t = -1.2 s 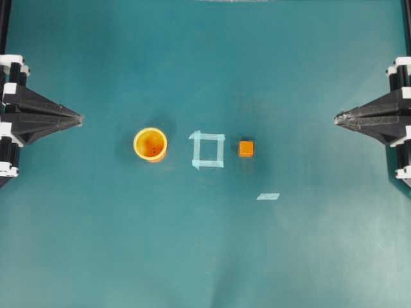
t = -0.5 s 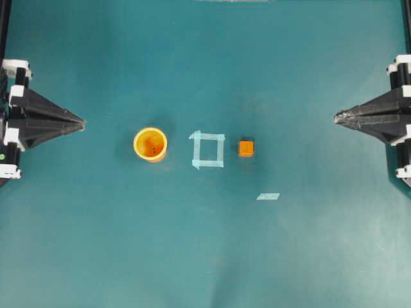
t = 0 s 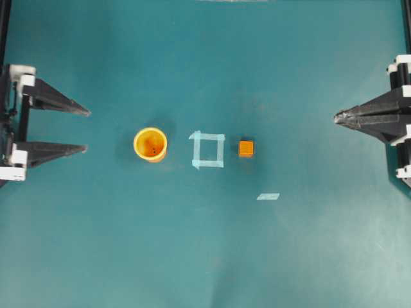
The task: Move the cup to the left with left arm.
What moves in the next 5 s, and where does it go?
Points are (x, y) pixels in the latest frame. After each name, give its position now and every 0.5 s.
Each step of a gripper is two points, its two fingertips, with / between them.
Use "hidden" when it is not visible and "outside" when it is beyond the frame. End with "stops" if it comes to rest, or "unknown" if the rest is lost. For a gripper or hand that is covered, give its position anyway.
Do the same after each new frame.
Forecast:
orange plastic cup: (150, 144) (150, 144) (150, 144) (150, 144) (150, 144) (149, 144) (134, 145) (119, 146) (96, 146) (74, 144) (62, 143)
robot's left gripper: (94, 109)/(89, 152) (118, 125)/(115, 166) (134, 123)/(133, 165) (151, 125)/(151, 165) (164, 125)/(164, 166) (163, 129)/(163, 163) (160, 129)/(162, 163) (140, 129)/(139, 164) (109, 131)/(107, 166) (83, 128)/(80, 164) (81, 129)/(77, 165)

